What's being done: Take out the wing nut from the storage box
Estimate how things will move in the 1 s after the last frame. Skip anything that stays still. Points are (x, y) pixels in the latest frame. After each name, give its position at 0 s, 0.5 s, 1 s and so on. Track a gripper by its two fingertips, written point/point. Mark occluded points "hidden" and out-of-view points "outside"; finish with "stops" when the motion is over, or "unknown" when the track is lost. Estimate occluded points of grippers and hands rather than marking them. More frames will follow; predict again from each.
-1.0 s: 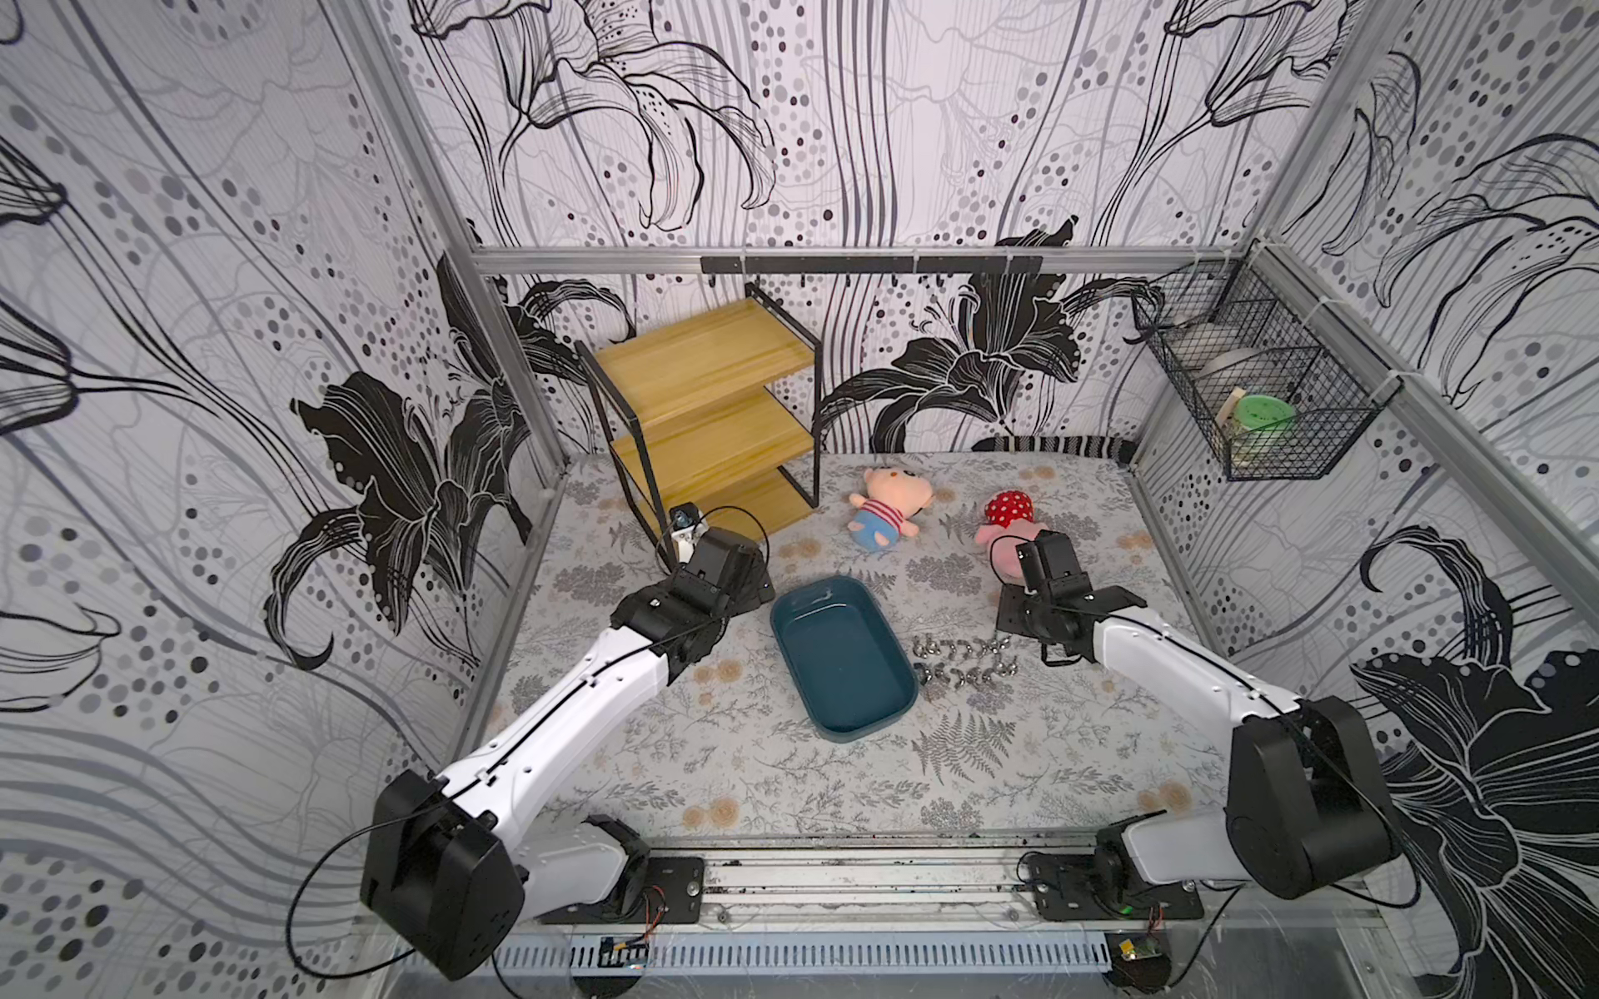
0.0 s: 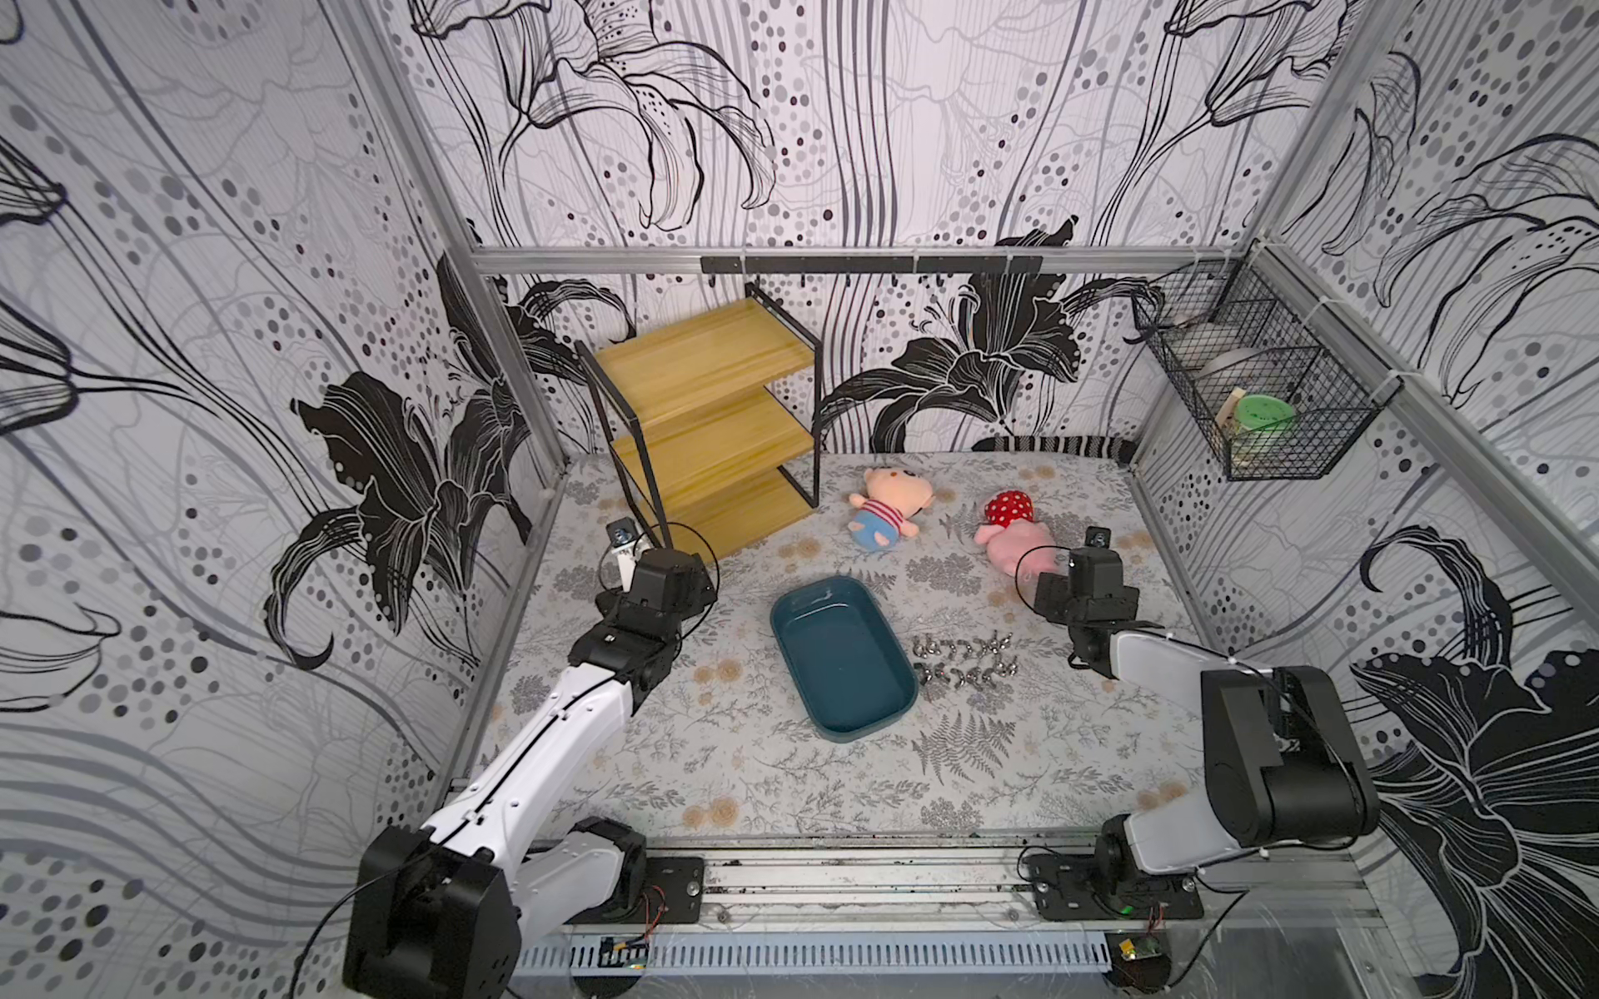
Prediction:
robot's left gripper: (629, 590)/(691, 565) (604, 617)/(665, 590) (617, 594)/(679, 578)

